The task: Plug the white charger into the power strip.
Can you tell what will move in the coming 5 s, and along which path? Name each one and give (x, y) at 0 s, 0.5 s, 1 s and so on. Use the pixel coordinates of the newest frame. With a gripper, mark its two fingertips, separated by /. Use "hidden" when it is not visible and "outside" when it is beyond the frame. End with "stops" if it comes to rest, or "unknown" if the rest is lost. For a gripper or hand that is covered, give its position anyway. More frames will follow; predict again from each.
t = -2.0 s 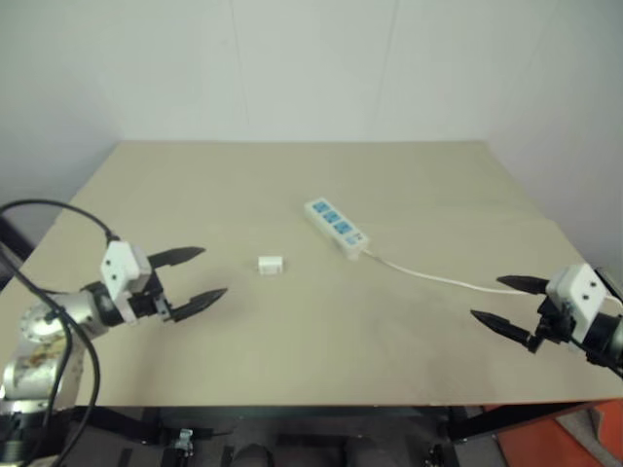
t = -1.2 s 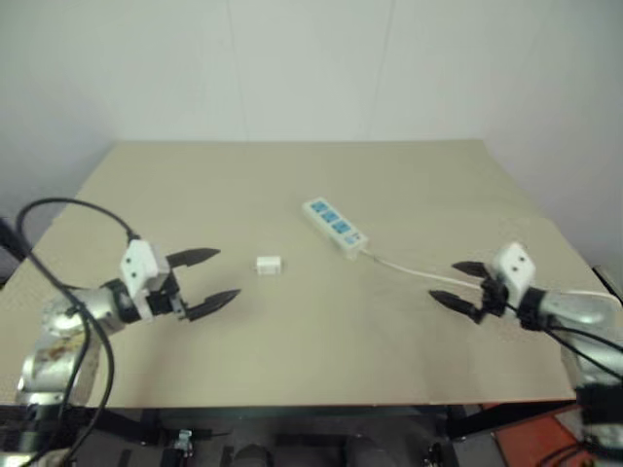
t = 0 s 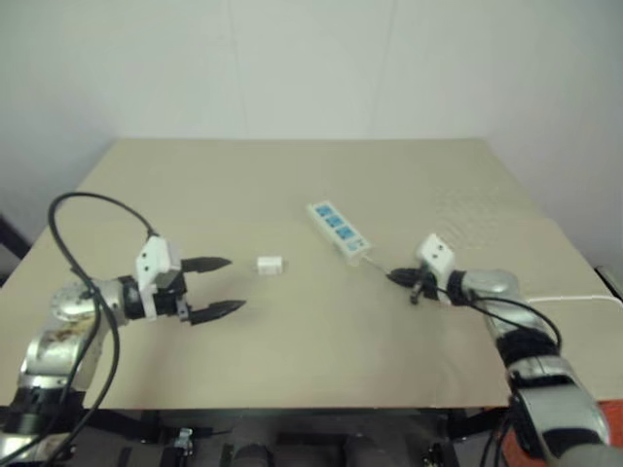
white power strip with blue sockets: (339, 233) (348, 248) (348, 248) (349, 247) (347, 248) (348, 250) stops
left gripper: (232, 262)/(246, 302) (243, 258)/(256, 297) (255, 260)/(266, 300) (254, 260)/(265, 301) (258, 255)/(269, 296) (281, 234)/(289, 273) (297, 232)/(299, 266) (285, 244)/(286, 278) (280, 250)/(282, 281) (281, 254)/(283, 277) (283, 259)/(284, 272)
right gripper: (389, 271)/(386, 275) (403, 282)/(385, 304) (386, 256)/(357, 273) (380, 255)/(353, 270) (376, 255)/(352, 269) (378, 256)/(355, 272) stops

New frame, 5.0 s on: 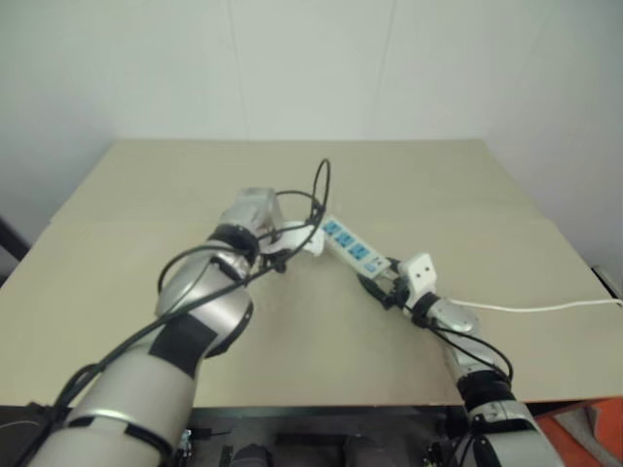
white charger: hidden hidden hidden (299, 282) (302, 288) (301, 289) (302, 291) (298, 296) (299, 299) stops
white power strip with blue sockets: (351, 251) (332, 266) (308, 284) (283, 303) (283, 303) (283, 303) (283, 303) (284, 305) stops
left gripper: (283, 259)/(284, 272) (294, 258)/(294, 271) (302, 262)/(302, 274) (310, 267)/(310, 278) (312, 272)/(312, 284) (312, 273)/(313, 285) (312, 276)/(312, 288) (308, 281)/(308, 295) (308, 285)/(308, 301) (303, 286)/(303, 307) (278, 274)/(278, 309)
right gripper: (380, 257)/(356, 273) (363, 265)/(344, 287) (343, 276)/(328, 303) (322, 286)/(312, 320) (322, 287)/(312, 321) (322, 288)/(313, 322) (323, 288)/(313, 322) (324, 290)/(313, 324) (325, 292)/(315, 325) (326, 294)/(315, 328) (325, 296)/(313, 333)

